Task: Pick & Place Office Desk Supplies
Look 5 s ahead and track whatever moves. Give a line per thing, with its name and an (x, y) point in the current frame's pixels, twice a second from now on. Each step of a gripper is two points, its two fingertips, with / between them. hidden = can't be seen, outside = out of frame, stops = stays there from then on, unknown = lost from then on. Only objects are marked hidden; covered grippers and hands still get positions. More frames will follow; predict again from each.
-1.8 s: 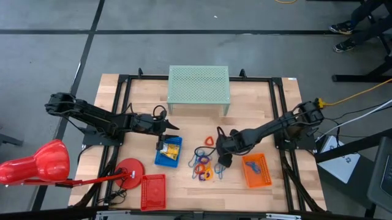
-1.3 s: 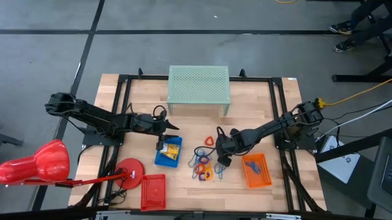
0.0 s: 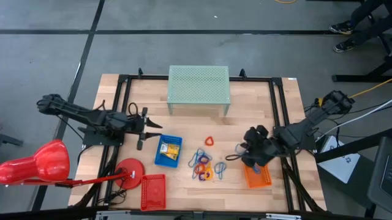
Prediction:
blue rubber band: (241, 149) (251, 161) hidden hidden hidden hidden hidden hidden hidden hidden hidden
right gripper: (240, 145)/(241, 144) (251, 156)/(252, 155) (253, 163)/(254, 162) (251, 164)/(254, 162) (247, 163)/(254, 160) (238, 164)/(244, 159) (224, 167)/(228, 160) (218, 168)/(221, 162) (217, 168)/(222, 164) (219, 168)/(223, 165) (219, 165)/(221, 164)

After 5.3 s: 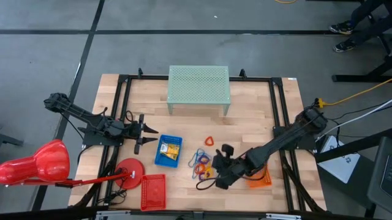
right gripper: (217, 163)/(219, 161) (244, 152)/(245, 151) (247, 165)/(249, 163) (246, 169)/(251, 164) (243, 171)/(249, 161) (221, 167)/(227, 160) (216, 172)/(221, 164) (216, 171)/(219, 165) (216, 170)/(218, 167) (218, 168)/(220, 167) (234, 164)/(236, 162)

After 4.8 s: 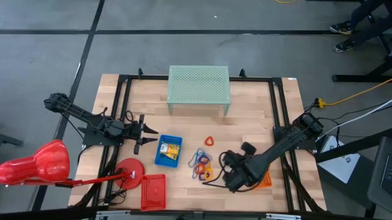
blue rubber band: (200, 154) (200, 154) (200, 154) (200, 154) (200, 154) (200, 154) (200, 154) (200, 154) (200, 154) (204, 153) (210, 150)
left gripper: (157, 139)/(159, 133) (157, 139)/(159, 133) (158, 140)/(159, 133) (171, 145)/(172, 138) (183, 150)/(185, 142) (192, 153)/(197, 148) (195, 153)/(201, 150) (196, 153)/(202, 152) (197, 152)/(201, 151) (203, 150)/(205, 149) (212, 147)/(214, 146)
right gripper: (225, 163)/(227, 162) (248, 165)/(249, 163) (249, 167)/(252, 164) (242, 162)/(246, 158) (235, 156)/(239, 152) (233, 158)/(238, 153) (233, 158)/(237, 153) (233, 159)/(237, 153) (232, 159)/(237, 154) stops

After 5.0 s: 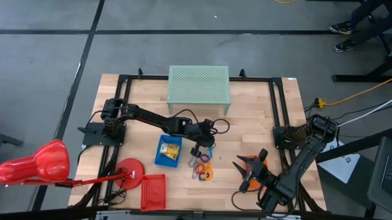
blue rubber band: (210, 150) (216, 150) (221, 152) (225, 154) (239, 158) (245, 160) (249, 160) (251, 161) stops
blue rubber band: (210, 153) (217, 153) (217, 168) (216, 184) stops
left gripper: (212, 147)/(214, 146) (219, 147)/(221, 147) (224, 148)/(225, 147) (229, 149)/(230, 148) (243, 156)/(245, 155) (250, 157)/(251, 156) (254, 158)/(255, 156) (255, 158)/(257, 156) (255, 160)/(258, 156) (254, 161)/(258, 156) (249, 158)/(253, 152)

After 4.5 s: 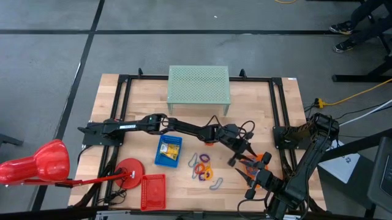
left gripper: (254, 161)/(258, 156) (249, 158)/(253, 152) (245, 154)/(249, 149) (238, 149)/(241, 144) (220, 138)/(223, 132) (203, 132)/(205, 124) (190, 139)/(191, 132) (180, 144)/(181, 138) (180, 141)/(180, 134) (173, 139)/(173, 132) (172, 139)/(173, 133)
right gripper: (235, 168)/(239, 161) (235, 169)/(238, 162) (234, 170)/(238, 163) (234, 171)/(238, 164) (234, 171)/(237, 164) (233, 171)/(236, 164) (229, 167)/(233, 160) (225, 166)/(229, 159) (217, 173)/(221, 167) (212, 178)/(219, 175) (213, 184)/(219, 181)

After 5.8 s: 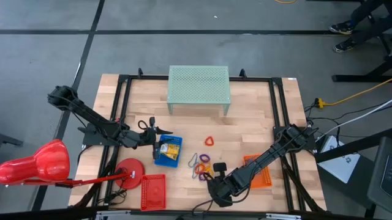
left gripper: (172, 139)/(173, 133) (172, 139)/(173, 133) (172, 139)/(173, 133) (173, 140)/(173, 133) (173, 140)/(173, 134) (173, 141)/(174, 135) (177, 146)/(179, 139) (185, 153)/(188, 146) (193, 159)/(196, 153) stops
right gripper: (216, 184)/(217, 183) (222, 177)/(224, 176) (232, 173)/(234, 171) (246, 173)/(247, 172) (251, 173)/(253, 171) (249, 173)/(254, 168) (245, 171)/(252, 164) (241, 166)/(247, 158) (236, 161)/(243, 153) stops

